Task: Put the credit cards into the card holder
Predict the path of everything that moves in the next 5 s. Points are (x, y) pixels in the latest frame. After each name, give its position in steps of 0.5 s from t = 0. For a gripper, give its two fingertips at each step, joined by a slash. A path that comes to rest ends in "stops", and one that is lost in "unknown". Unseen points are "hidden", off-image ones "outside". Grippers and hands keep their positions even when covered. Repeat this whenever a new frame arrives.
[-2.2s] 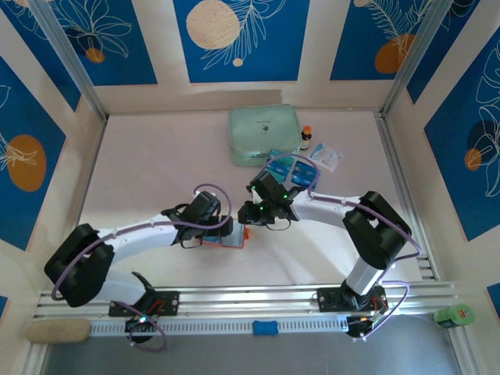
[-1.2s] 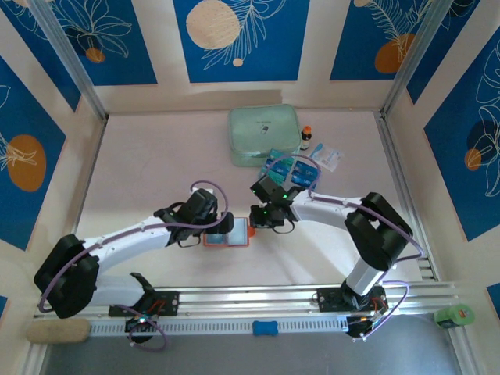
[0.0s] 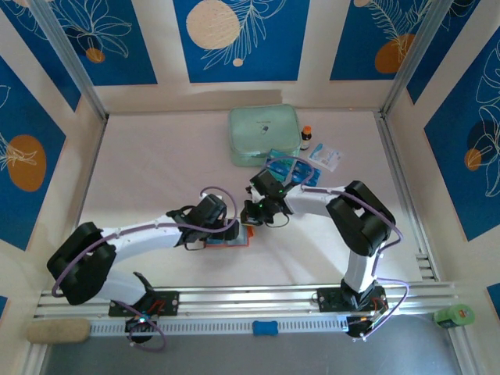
robot's left gripper: (207, 226)/(233, 228) (205, 228)/(231, 230) (203, 230)/(224, 232) (203, 230)/(223, 232) (203, 230)/(222, 232) (201, 228)/(225, 230) (191, 219)/(218, 219) (182, 220)/(210, 219) (181, 222)/(209, 221) (182, 221)/(210, 219) (184, 226)/(211, 225)
robot's right gripper: (243, 222)/(244, 222) (239, 224)/(239, 224) (238, 224)/(239, 224) (236, 220)/(240, 221) (233, 222)/(238, 223) (230, 221)/(235, 223) (224, 221)/(230, 223) (213, 220)/(221, 222) (209, 222)/(217, 224) (210, 218)/(223, 222) (221, 196)/(233, 201)

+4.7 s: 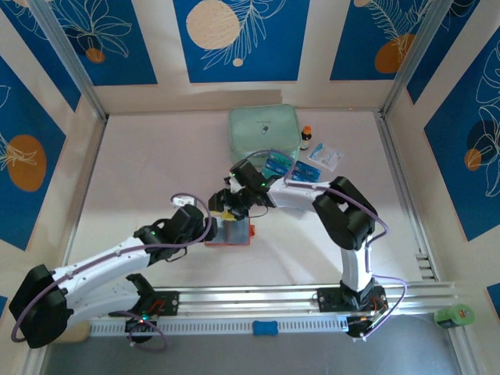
orange card holder: (228, 231) (229, 230) (229, 230) (230, 230) (241, 230) stops
teal credit card: (274, 175) hidden (274, 175) (274, 175) (270, 175) (270, 175) (270, 175) hidden hidden hidden (263, 214)
robot's left gripper: (183, 224)/(210, 223) (184, 226)/(212, 225) (189, 223)/(216, 223) (192, 223)/(219, 222) (195, 222)/(222, 222) (197, 221)/(224, 221) (197, 222)/(224, 221) (198, 222)/(225, 222) (198, 222)/(225, 222) (201, 219)/(228, 220) (201, 220)/(227, 224)
robot's right gripper: (210, 211)/(223, 215) (236, 206)/(248, 209) (251, 225)/(262, 225) (260, 225)/(261, 225) (269, 223)/(275, 223) (282, 197)/(292, 196) (290, 202)/(299, 198) (295, 202)/(299, 200) (290, 202)/(290, 202) (281, 190)/(281, 189) (271, 213)/(271, 213)

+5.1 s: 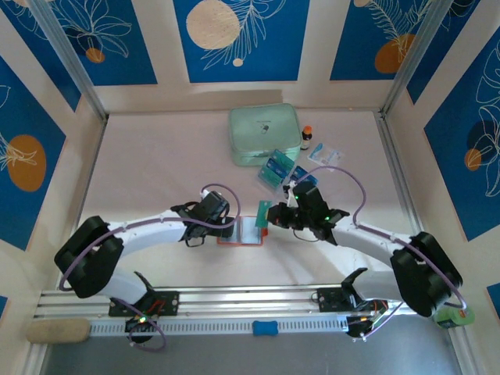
teal credit card: (263, 214) (248, 220) (247, 220) (246, 220) (245, 221) (244, 224) (243, 227) (242, 229) (238, 229) (235, 230) (234, 230)
robot's left gripper: (200, 221)/(226, 225) (195, 223)/(222, 228) (194, 225)/(221, 229) (194, 225)/(221, 229) (194, 225)/(221, 229) (194, 225)/(221, 228) (194, 225)/(221, 228) (194, 225)/(221, 228) (194, 225)/(221, 229) (193, 225)/(220, 228) (186, 223)/(214, 223)
robot's right gripper: (267, 215)/(268, 215) (252, 220)/(253, 220) (251, 220)/(251, 220) (249, 220)/(249, 220) (248, 221)/(248, 221) (246, 223)/(247, 224) (246, 226)/(246, 226) (246, 230)/(246, 230) (243, 231)/(243, 231) (238, 227)/(244, 230) (241, 218)/(244, 218)

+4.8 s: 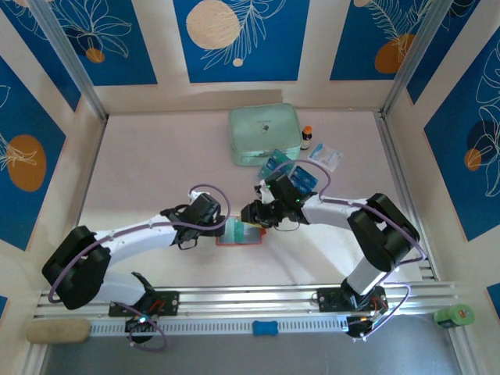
teal credit card: (234, 230) (233, 230) (227, 231) (226, 231) (225, 232) (224, 232) (224, 232) (223, 233) stops
robot's left gripper: (190, 222)/(217, 223) (183, 227)/(210, 227) (183, 229)/(210, 229) (183, 229)/(210, 229) (180, 229)/(207, 229) (181, 230)/(208, 230) (181, 230)/(208, 230) (177, 224)/(205, 222) (176, 226)/(204, 224) (177, 230)/(204, 229) (177, 230)/(205, 229)
robot's right gripper: (241, 220)/(249, 222) (241, 225)/(241, 225) (236, 227)/(237, 227) (235, 225)/(235, 225) (239, 225)/(239, 225) (238, 228)/(238, 228) (235, 230)/(235, 230) (234, 231)/(234, 231) (235, 229)/(235, 229) (234, 231)/(235, 231) (231, 232)/(232, 232)

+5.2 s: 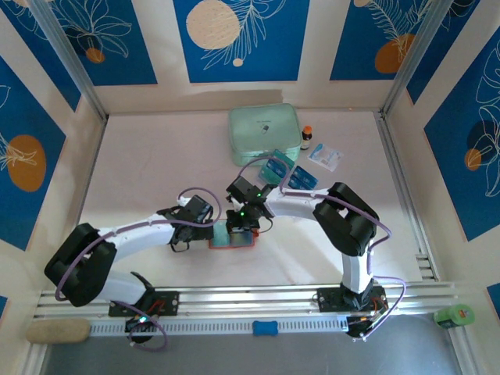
robot's left gripper: (177, 230)/(205, 229) (177, 226)/(205, 225) (177, 226)/(205, 224) (177, 226)/(205, 224) (177, 228)/(205, 227) (179, 230)/(206, 229) (179, 230)/(206, 229) (179, 230)/(206, 229) (179, 230)/(206, 229) (179, 230)/(206, 229) (180, 218)/(208, 216)
robot's right gripper: (231, 232)/(232, 232) (237, 230)/(237, 230) (246, 231)/(246, 231) (243, 230)/(244, 230) (239, 233)/(239, 233) (236, 235)/(236, 235) (235, 235)/(236, 235) (237, 233)/(237, 233) (236, 234)/(236, 234) (233, 232)/(233, 232) (238, 216)/(242, 216)

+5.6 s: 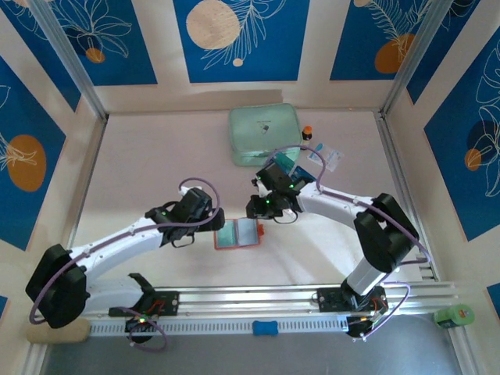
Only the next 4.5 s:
teal credit card: (225, 234) (225, 234) (226, 234) (227, 234) (227, 233) (228, 232) (229, 231) (229, 231) (231, 230) (241, 230)
robot's left gripper: (190, 219)/(218, 217) (195, 221)/(222, 218) (201, 221)/(227, 218) (209, 222)/(233, 218) (213, 222)/(237, 218) (219, 218)/(241, 213) (219, 216)/(241, 210) (219, 215)/(241, 210) (227, 214)/(247, 209) (240, 218)/(260, 213)
robot's right gripper: (250, 215)/(254, 215) (252, 229)/(252, 229) (256, 236)/(256, 236) (255, 235)/(256, 235) (255, 235)/(255, 235) (255, 235)/(255, 235) (261, 222)/(268, 222) (265, 228)/(270, 228) (256, 223)/(256, 223) (264, 214)/(271, 216)

